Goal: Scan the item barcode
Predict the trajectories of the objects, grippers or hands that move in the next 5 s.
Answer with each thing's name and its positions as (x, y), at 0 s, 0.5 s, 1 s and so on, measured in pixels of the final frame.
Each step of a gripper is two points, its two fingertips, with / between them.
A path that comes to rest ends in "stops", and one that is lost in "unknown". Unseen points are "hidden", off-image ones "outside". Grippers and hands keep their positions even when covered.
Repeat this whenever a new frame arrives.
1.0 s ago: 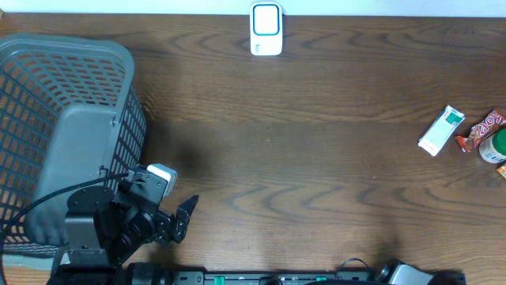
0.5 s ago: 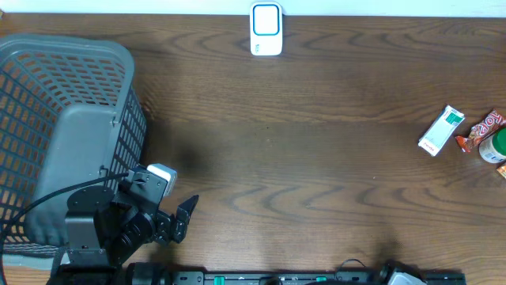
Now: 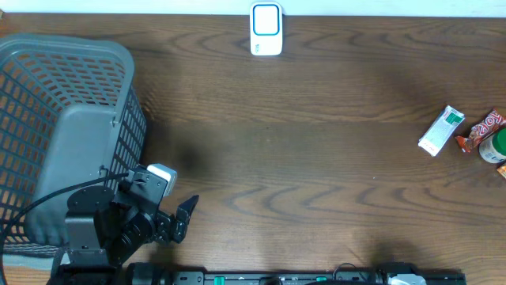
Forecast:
robot's left gripper: (159, 180)/(195, 197) (159, 180)/(195, 197) (159, 180)/(195, 197) (159, 180)/(195, 197) (159, 180)/(195, 197) (159, 180)/(195, 197) (159, 180)/(195, 197) (159, 180)/(195, 197) (159, 180)/(195, 197) (159, 180)/(195, 197) (163, 140)/(201, 163)
robot's right gripper: outside (444, 209)/outside (427, 134)/outside (417, 104)/(477, 105) (429, 164)/(486, 171) (403, 168)/(448, 180) (399, 144)/(441, 153) (381, 156)/(417, 165) stops

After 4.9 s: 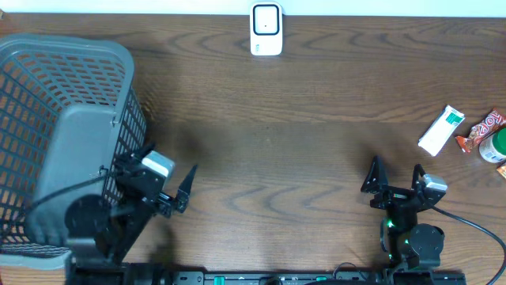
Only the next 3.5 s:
robot's left gripper: (157, 141)/(196, 162) (167, 147)/(203, 165) (153, 156)/(190, 164) (140, 162)/(176, 163) stops

